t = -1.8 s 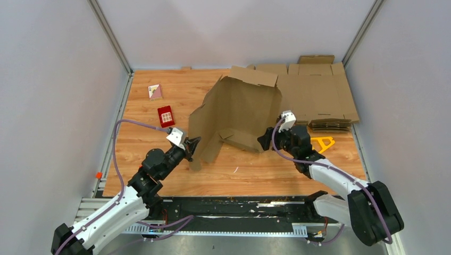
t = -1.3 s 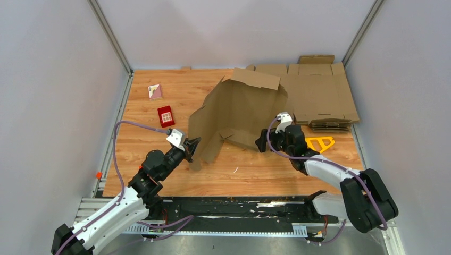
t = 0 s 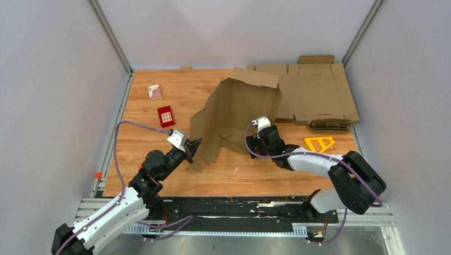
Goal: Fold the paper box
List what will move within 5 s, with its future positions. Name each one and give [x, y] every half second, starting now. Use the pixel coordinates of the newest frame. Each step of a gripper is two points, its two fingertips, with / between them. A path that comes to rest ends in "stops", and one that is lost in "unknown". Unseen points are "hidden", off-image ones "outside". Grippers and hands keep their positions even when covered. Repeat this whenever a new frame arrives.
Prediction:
robot's left gripper: [202, 139]/[202, 139] [208, 142]/[208, 142] [210, 143]/[210, 143] [211, 144]/[211, 144] [211, 144]/[211, 144] [214, 146]/[214, 146] [214, 146]/[214, 146] [214, 146]/[214, 146] [218, 148]/[218, 148] [223, 151]/[223, 151] [223, 150]/[223, 150]
robot's right gripper: [251, 149]/[268, 141] [251, 146]/[266, 140] [249, 146]/[263, 140] [244, 148]/[261, 141] [245, 151]/[261, 144] [248, 145]/[261, 141] [249, 142]/[266, 138] [249, 142]/[266, 138] [246, 143]/[262, 137] [246, 142]/[262, 137] [247, 136]/[261, 133]

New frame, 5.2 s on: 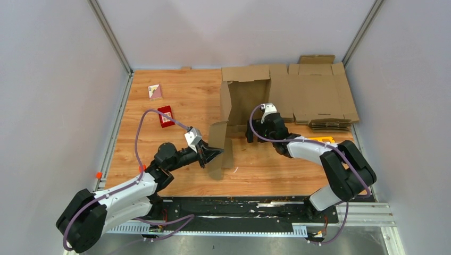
robot's right gripper: [246, 134]/[265, 131] [250, 130]/[268, 126] [247, 128]/[263, 123] [246, 128]/[261, 123] [245, 124]/[261, 121] [245, 120]/[261, 119] [245, 134]/[259, 131] [246, 131]/[265, 127] [244, 130]/[260, 125] [246, 127]/[261, 124] [246, 126]/[264, 124]

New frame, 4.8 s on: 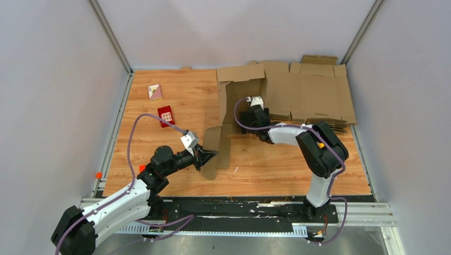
brown cardboard box: [235, 111] [236, 112] [237, 113] [237, 113] [237, 113] [237, 113] [232, 115] [222, 119] [219, 136] [220, 148] [227, 150]
robot's left gripper: [218, 152]/[218, 152] [216, 152]/[216, 152] [216, 152]/[216, 152] [216, 152]/[216, 152] [216, 152]/[216, 152] [215, 151]/[215, 151] [210, 143]/[210, 143] [197, 132]/[197, 132] [196, 142]/[196, 142] [202, 134]/[202, 134] [201, 125]/[201, 125]
robot's right gripper: [245, 126]/[262, 124] [249, 130]/[268, 127] [250, 127]/[270, 125] [247, 124]/[266, 123] [249, 125]/[269, 123] [252, 122]/[273, 120] [258, 120]/[280, 118] [261, 126]/[283, 123] [259, 131]/[280, 128] [259, 132]/[279, 129] [266, 129]/[287, 126]

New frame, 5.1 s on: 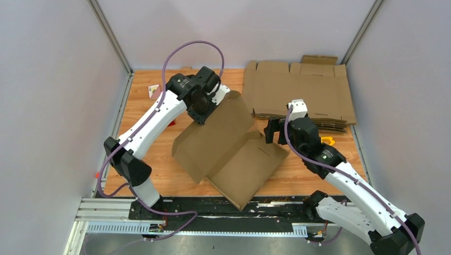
brown cardboard box: [228, 150] [228, 152] [228, 153] [227, 153] [227, 151] [227, 145] [228, 139] [239, 156] [234, 150] [229, 142] [226, 137]
robot's left gripper: [201, 123]/[202, 124] [191, 105]/[208, 117] [194, 159]/[210, 164] [201, 176]/[217, 173] [204, 186]/[213, 182] [204, 167]/[204, 167] [197, 155]/[197, 155] [201, 156]/[209, 157] [198, 160]/[202, 161] [194, 154]/[194, 154] [190, 155]/[190, 155]
robot's right gripper: [265, 129]/[287, 126] [262, 137]/[283, 133] [263, 142]/[278, 138] [266, 140]/[273, 139] [263, 143]/[275, 140] [268, 143]/[269, 143] [268, 144]/[270, 143] [261, 151]/[280, 149] [260, 153]/[278, 153] [260, 151]/[280, 152] [257, 168]/[275, 172]

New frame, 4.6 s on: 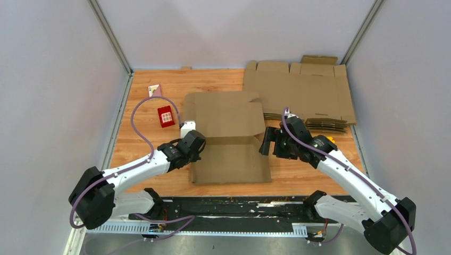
robot's right gripper: [260, 151]/[279, 154] [257, 165]/[275, 170] [260, 163]/[279, 165] [273, 157]/[292, 161] [262, 158]/[279, 161] [254, 162]/[270, 166] [263, 165]/[278, 168] [254, 171]/[271, 173] [246, 175]/[263, 177] [243, 165]/[261, 164] [239, 162]/[256, 158]

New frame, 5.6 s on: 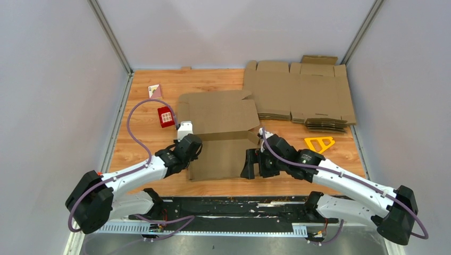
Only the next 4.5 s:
robot's right gripper: [242, 175]/[259, 173] [243, 173]/[261, 173] [232, 167]/[250, 165] [229, 173]/[246, 169] [229, 179]/[242, 176] [232, 180]/[245, 173] [231, 167]/[246, 162] [239, 148]/[256, 142] [263, 151]/[264, 151] [255, 146]/[256, 146]

